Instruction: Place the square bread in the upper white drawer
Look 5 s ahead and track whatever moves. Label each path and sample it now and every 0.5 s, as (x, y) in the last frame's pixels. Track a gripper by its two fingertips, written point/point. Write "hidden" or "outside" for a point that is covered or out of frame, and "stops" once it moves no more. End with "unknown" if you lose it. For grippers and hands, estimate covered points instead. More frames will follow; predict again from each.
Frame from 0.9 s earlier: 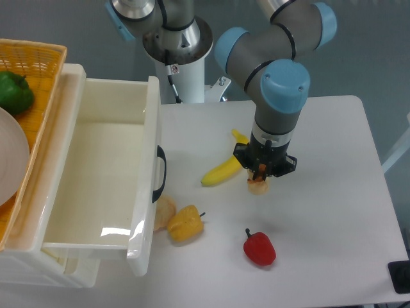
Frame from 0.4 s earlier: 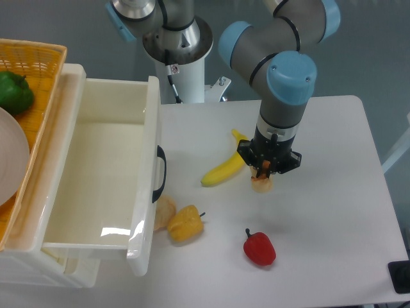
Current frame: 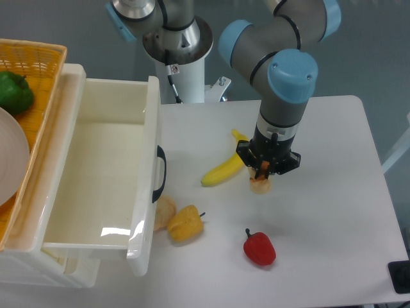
golden bread piece: (260, 179) (256, 181) (247, 182) (228, 164) (209, 152) (175, 149) (143, 150) (125, 151) (122, 164) (128, 196) (131, 193)
gripper: (271, 176)/(260, 173) (268, 176)/(257, 174) (260, 180)/(249, 179) (239, 161)/(228, 160) (222, 151)/(210, 150) (191, 146)/(178, 145) (156, 149)/(142, 146) (137, 152)/(123, 148) (132, 153)/(113, 148) (129, 157)/(110, 152) (146, 158)/(122, 153)

